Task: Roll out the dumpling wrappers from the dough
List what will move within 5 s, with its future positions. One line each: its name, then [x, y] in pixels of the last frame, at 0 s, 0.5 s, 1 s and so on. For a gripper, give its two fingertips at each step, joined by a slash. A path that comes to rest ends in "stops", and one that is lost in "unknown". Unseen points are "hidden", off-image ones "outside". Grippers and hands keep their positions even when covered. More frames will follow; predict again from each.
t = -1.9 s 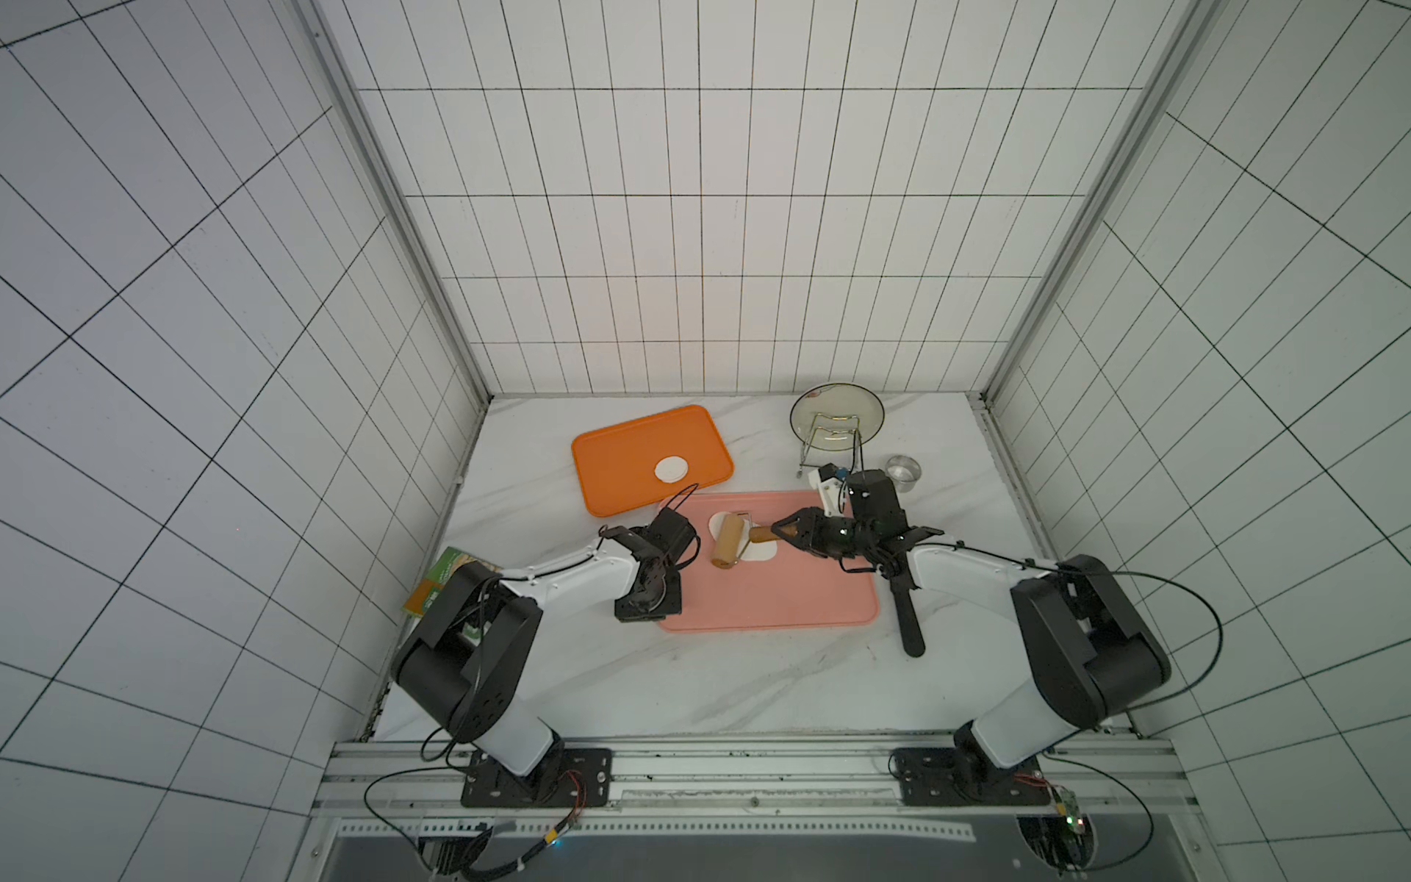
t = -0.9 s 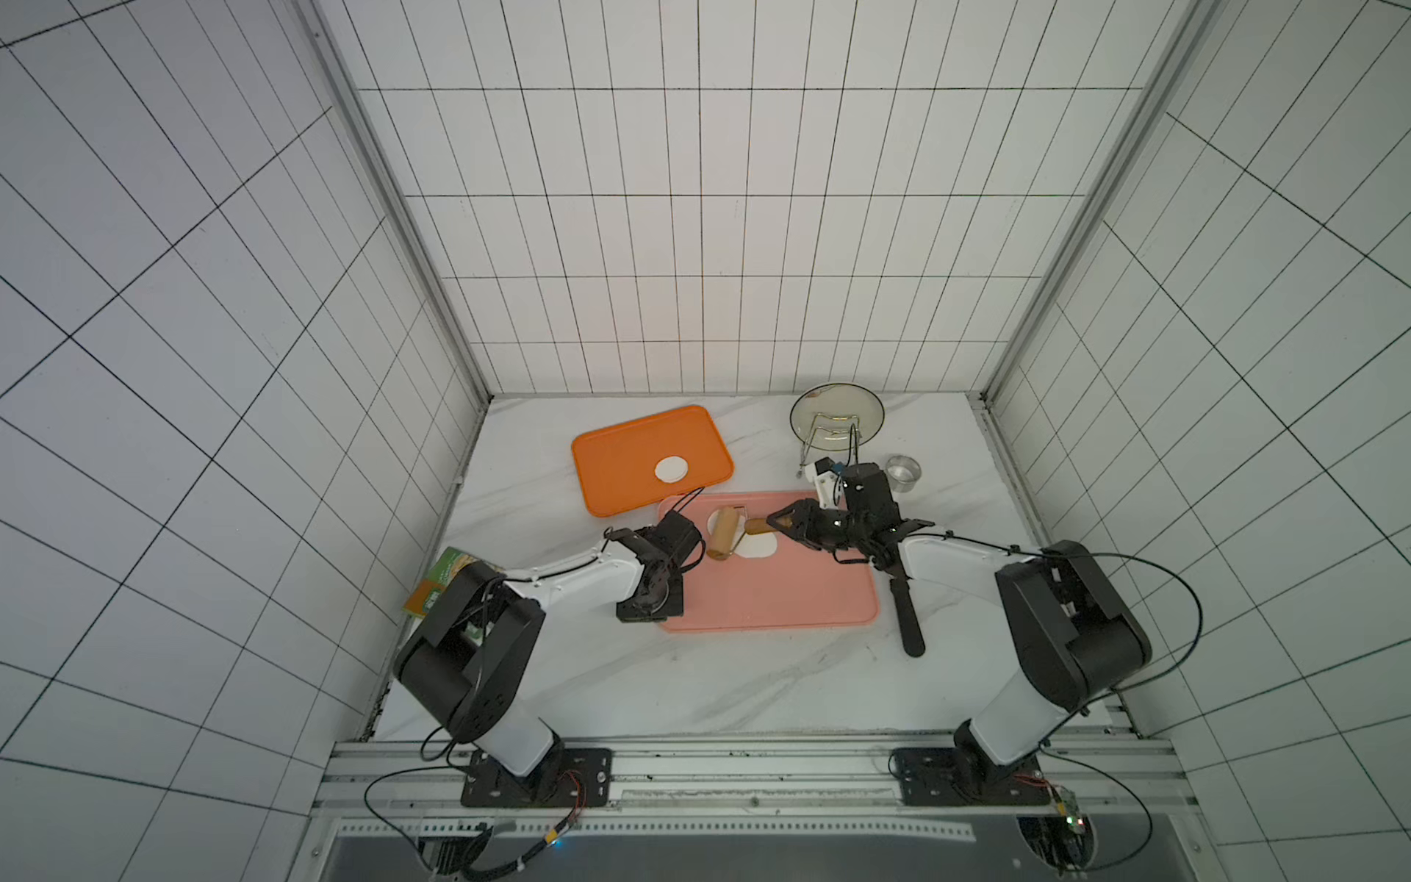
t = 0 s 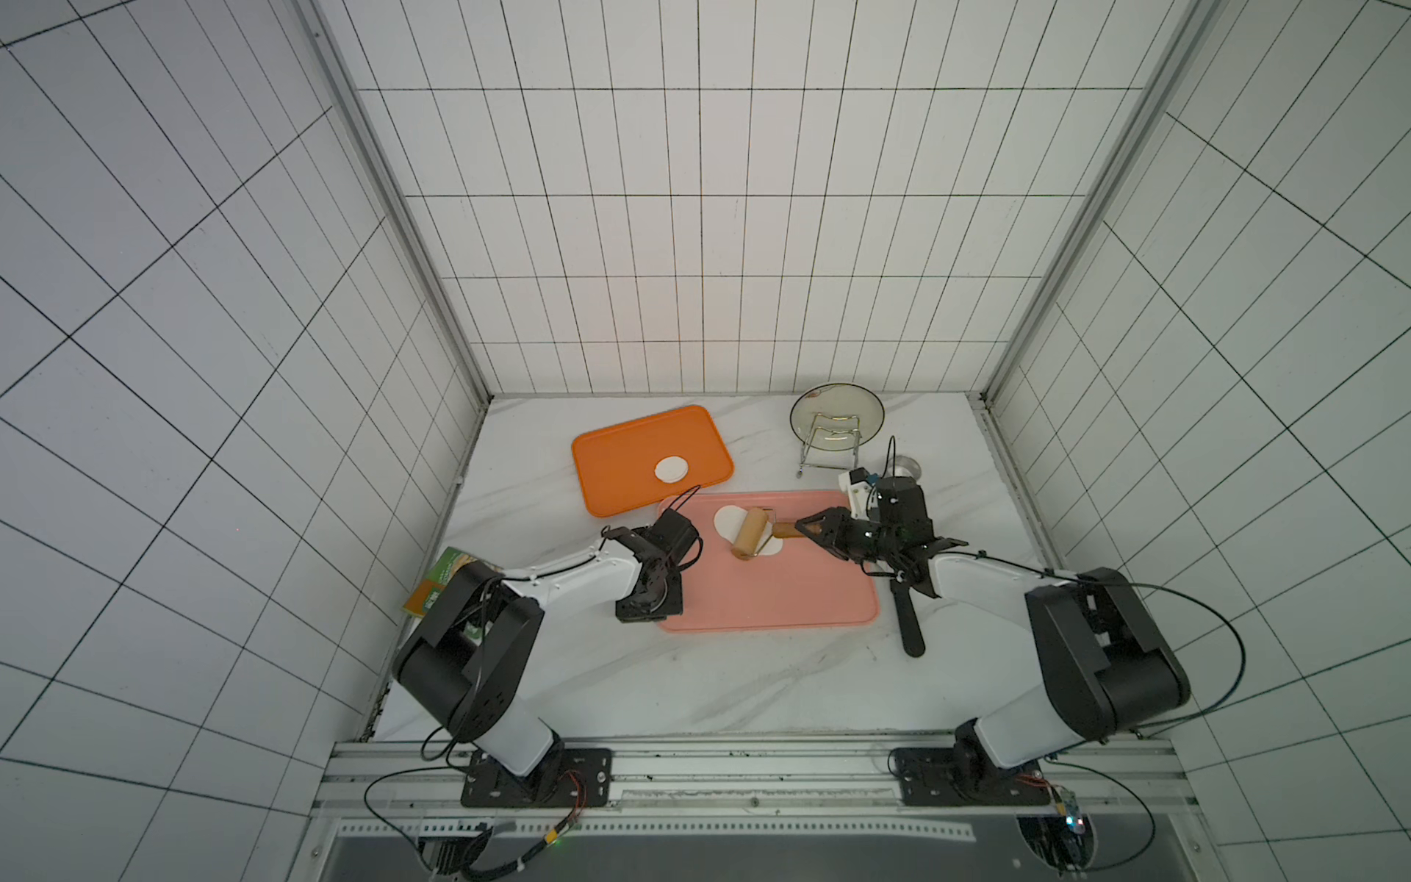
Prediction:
wooden dough roller: [774, 531] [801, 541] [787, 531] [767, 523] [745, 512] [746, 513] [772, 523] [807, 534] [791, 528] stops
robot's right gripper: [801, 528]/[809, 533] [835, 541]/[843, 547] [815, 528]/[823, 534] [794, 520]/[802, 525] [773, 512]/[781, 517] [767, 510]/[775, 515] [811, 526]/[819, 532] [834, 533]/[843, 539] [814, 530]/[822, 535] [815, 527]/[824, 532] [792, 524]/[802, 528]

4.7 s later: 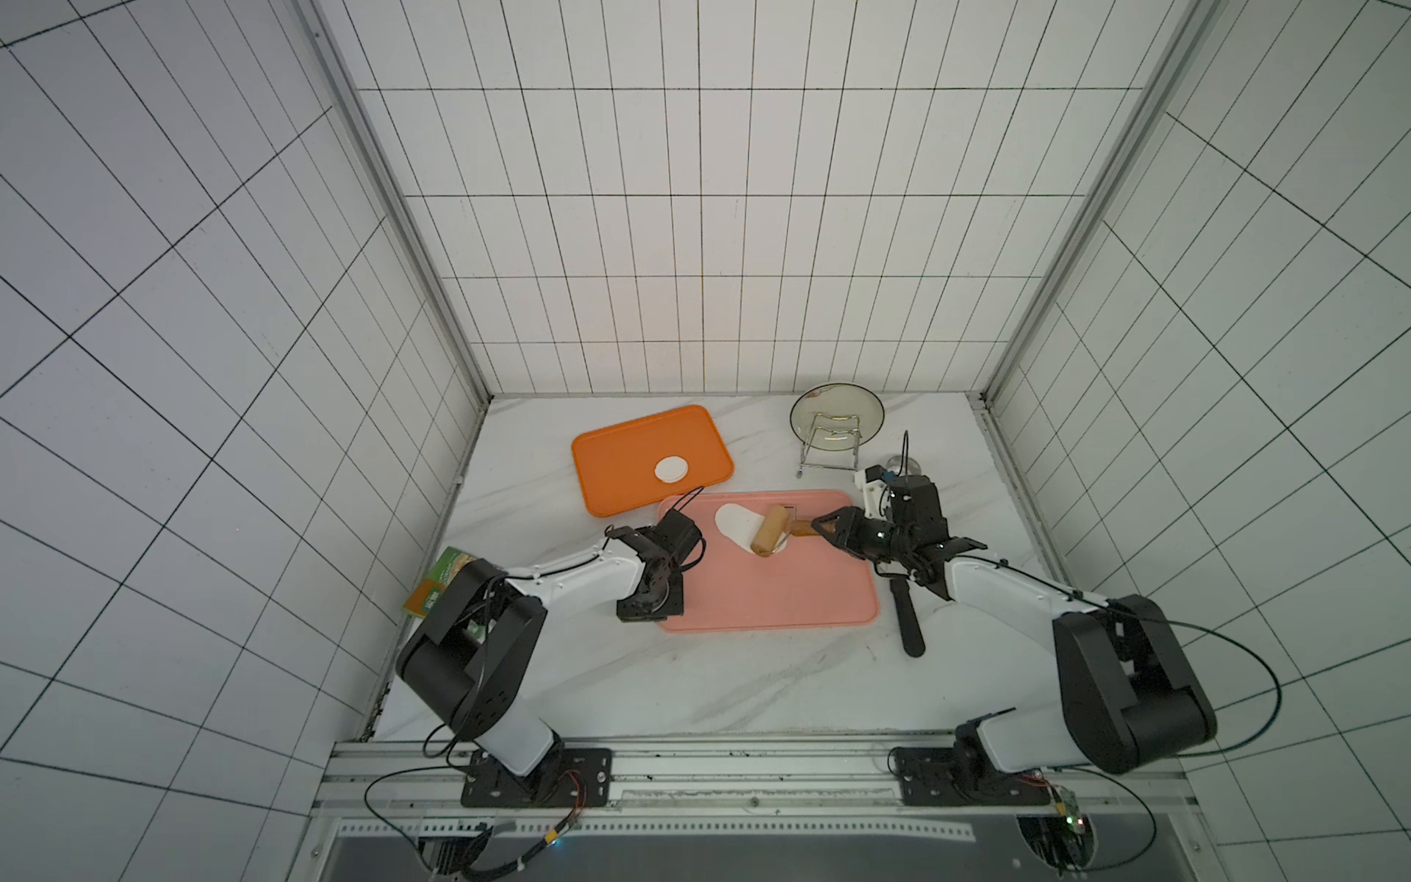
wooden dough roller: [789, 529] [788, 529] [788, 530] [788, 532] [790, 533] [819, 545] [857, 547] [912, 526] [948, 519] [954, 527] [944, 540]
robot's left gripper: [654, 612]/[655, 612] [654, 612]/[655, 612] [654, 612]/[655, 612] [654, 612]/[655, 612] [654, 611]/[655, 611] [654, 612]/[655, 612] [653, 612]/[654, 612] [623, 615]/[638, 614] [623, 593]/[650, 592] stops
robot's right gripper: [814, 530]/[823, 535] [788, 522]/[797, 526] [816, 533]/[825, 537] [815, 534]/[824, 539] [806, 530]/[814, 534] [846, 545]/[856, 550] [861, 547]/[871, 553] [914, 520]/[924, 529] [977, 516]/[986, 528] [970, 526]/[977, 537] [964, 541]/[971, 553]

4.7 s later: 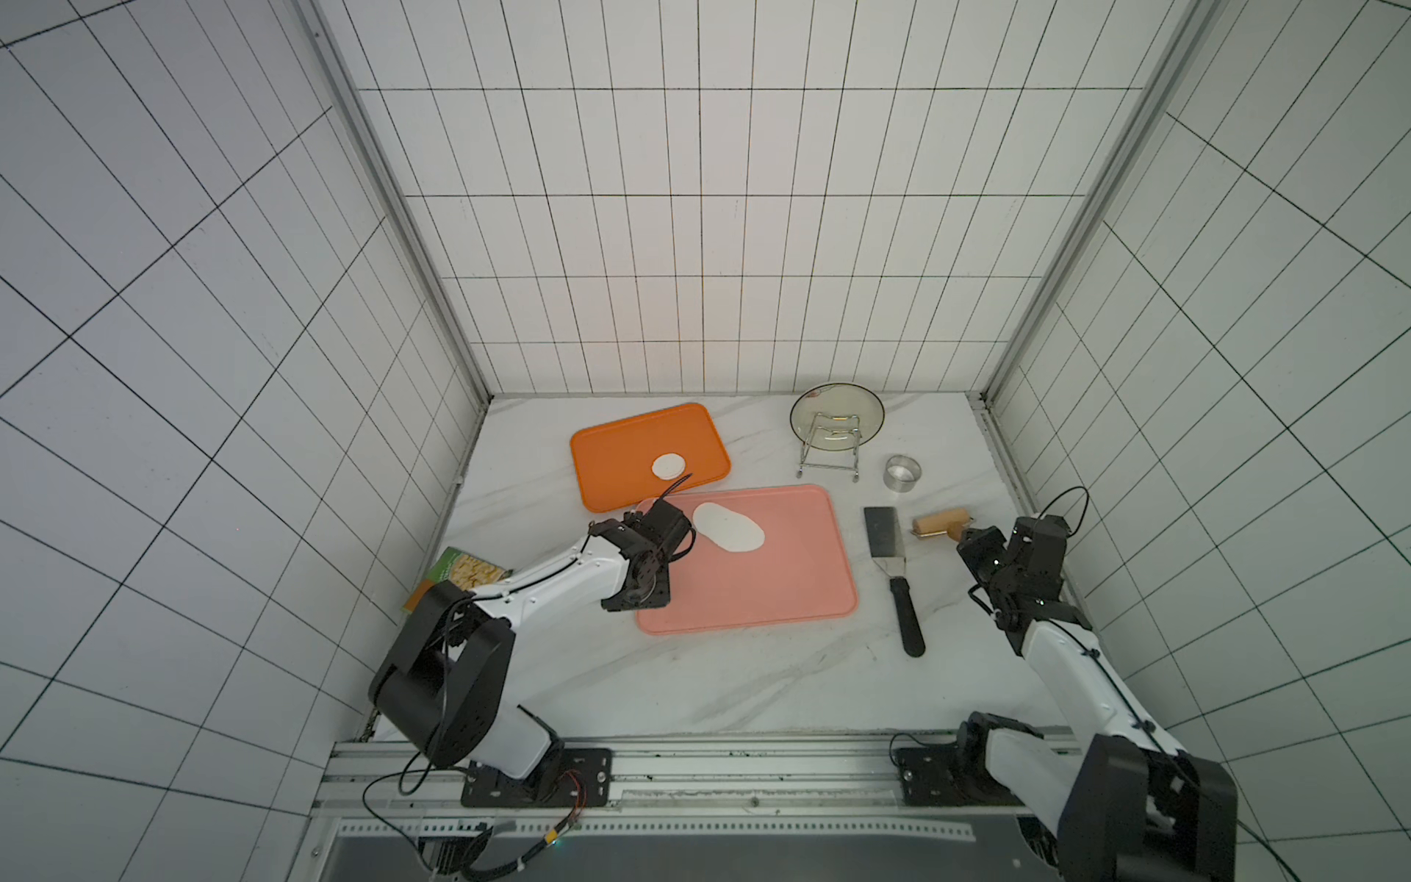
wooden dough roller: [952, 531] [941, 543] [936, 549] stops
metal ring cutter: [902, 472] [902, 472] [902, 472] [902, 472] [902, 472] [902, 472] [902, 472] [902, 472] [900, 473] [890, 479] [849, 501]
robot's left gripper: [624, 598]/[650, 595] [626, 598]/[653, 596] [627, 597]/[654, 594] [626, 601]/[652, 598] [624, 615]/[646, 613] [637, 621]/[646, 620] [646, 630]/[648, 629] [645, 634]/[647, 634] [645, 635]/[646, 635] [634, 640]/[648, 639] [634, 613]/[662, 610]
robot's right gripper: [967, 531]/[975, 543] [957, 543]/[965, 556] [945, 565]/[959, 588] [938, 582]/[954, 603] [927, 538]/[944, 557] [934, 486]/[949, 503] [926, 466]/[938, 480] [918, 470]/[930, 483] [918, 481]/[919, 482] [919, 488]/[921, 489] [866, 506]/[867, 507]

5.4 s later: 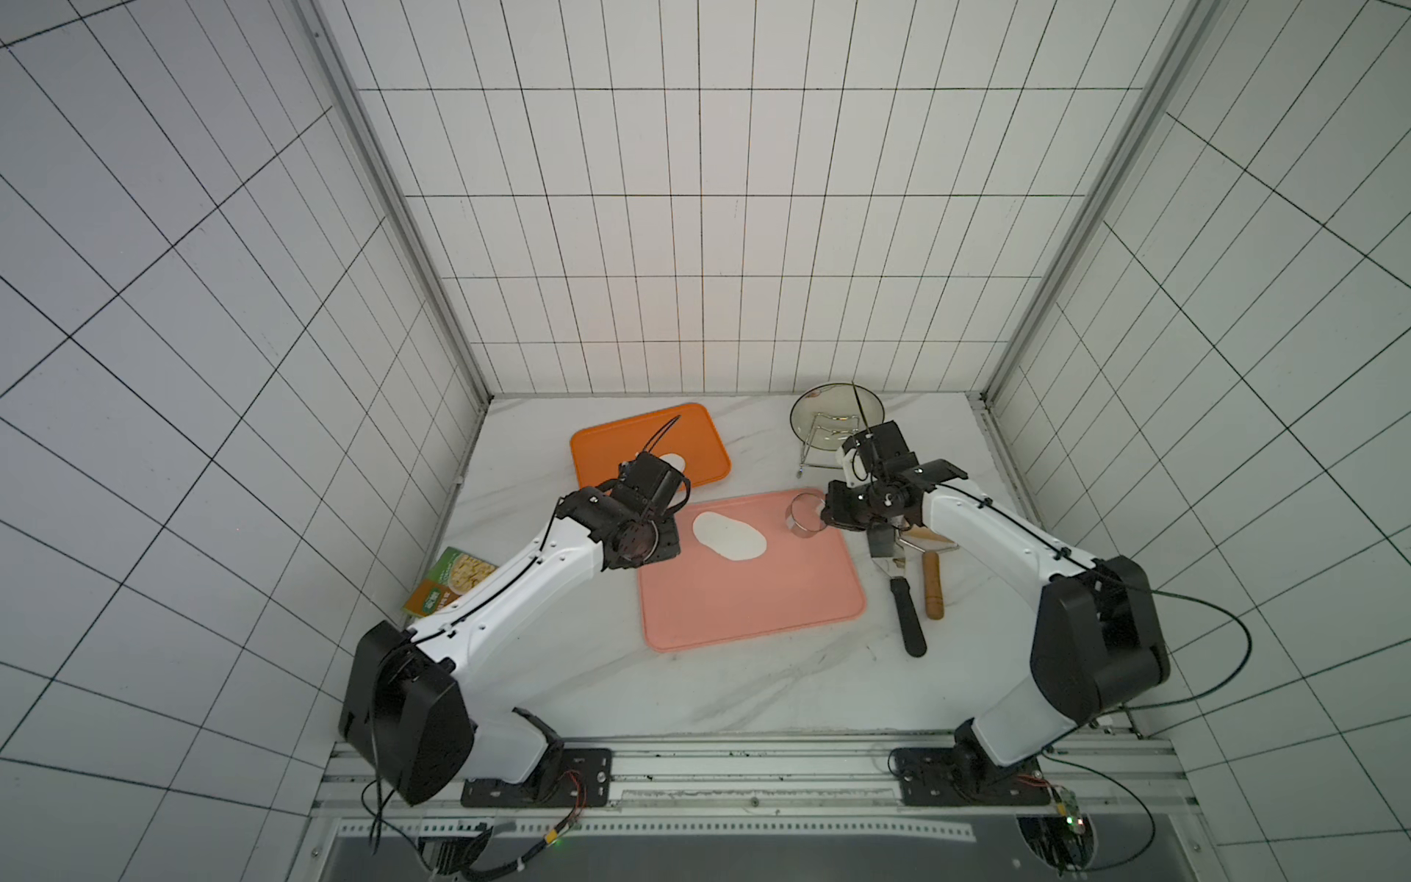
metal ring cutter: [805, 514] [763, 531] [747, 541] [747, 544] [747, 545] [744, 539] stops
robot's left gripper: [645, 548]/[666, 543] [698, 529]/[721, 523] [723, 533]/[734, 531] [729, 534]/[734, 533] [729, 538]/[731, 538] [721, 536]/[722, 536] stops
robot's right gripper: [822, 516]/[824, 516] [778, 529]/[779, 529] [762, 534]/[763, 534] [764, 538]/[765, 538] [762, 536]/[763, 535] [762, 528]/[772, 527] [751, 515]/[761, 515] [746, 519]/[753, 519] stops

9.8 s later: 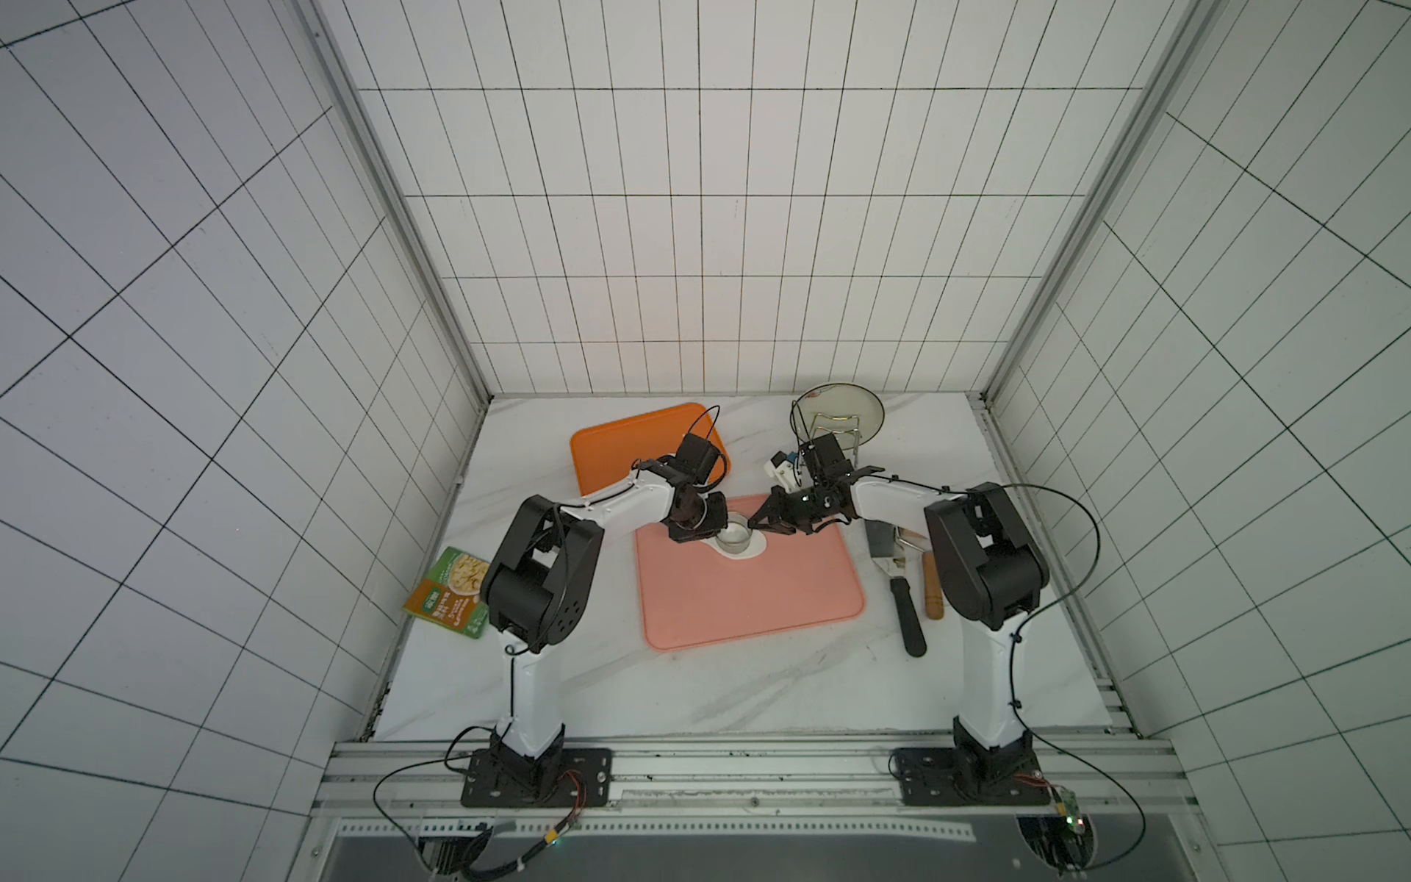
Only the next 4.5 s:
robot's right gripper: [753, 527]/[753, 528] [753, 527]/[753, 527] [751, 528]/[752, 528] [753, 527]/[753, 527] [755, 526]/[755, 526] [760, 531]/[764, 532] [772, 518]/[783, 521] [770, 548]/[780, 553] [765, 545]/[774, 550] [748, 534]/[756, 538]

